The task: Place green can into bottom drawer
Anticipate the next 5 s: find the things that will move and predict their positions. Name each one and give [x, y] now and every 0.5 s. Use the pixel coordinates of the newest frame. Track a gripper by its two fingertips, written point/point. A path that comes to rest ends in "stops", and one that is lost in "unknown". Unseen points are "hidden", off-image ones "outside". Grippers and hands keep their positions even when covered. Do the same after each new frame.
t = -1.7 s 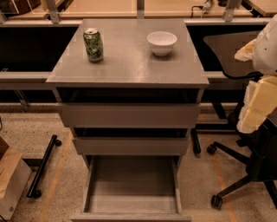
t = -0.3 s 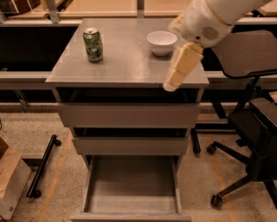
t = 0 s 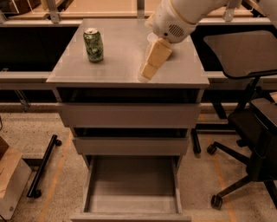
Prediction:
green can: [93, 45] [93, 45] [93, 45] [93, 45] [93, 45] [93, 45] [87, 45] [83, 44] [82, 41] [84, 41] [95, 48]
robot gripper: [143, 79]/[146, 24] [129, 75]/[138, 23] [116, 71]/[130, 22] [99, 64]/[117, 23] [88, 63]/[106, 27] [80, 64]/[98, 31] [78, 59]/[90, 37] [79, 53]/[85, 40] [79, 50]/[84, 38] [82, 52]/[87, 38] [95, 60]/[98, 42]

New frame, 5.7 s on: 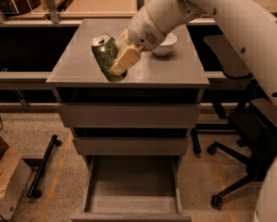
green can: [109, 58] [115, 87] [118, 111] [119, 117] [121, 138] [123, 158] [124, 168] [125, 169] [127, 168] [128, 169] [127, 173]
robot gripper: [111, 72]/[114, 49] [117, 101]/[119, 77] [121, 124]/[121, 101] [121, 131]/[122, 108] [123, 151]/[124, 130] [123, 170]/[126, 152] [123, 179]/[127, 161] [124, 180]/[128, 163] [125, 178]/[129, 162] [126, 179]/[130, 164] [125, 182]/[129, 167]

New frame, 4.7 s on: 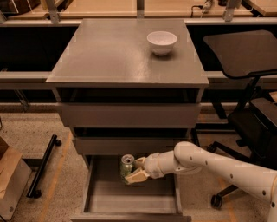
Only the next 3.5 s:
green can: [128, 170] [126, 174] [126, 179] [127, 180] [126, 183] [125, 187] [126, 190] [125, 193]
robot gripper: [126, 179]/[131, 164] [124, 184]/[128, 169] [125, 188]/[128, 173] [127, 188]/[130, 174] [126, 191]/[129, 178] [123, 194]/[127, 181] [124, 197]/[128, 184] [123, 199]/[127, 186]

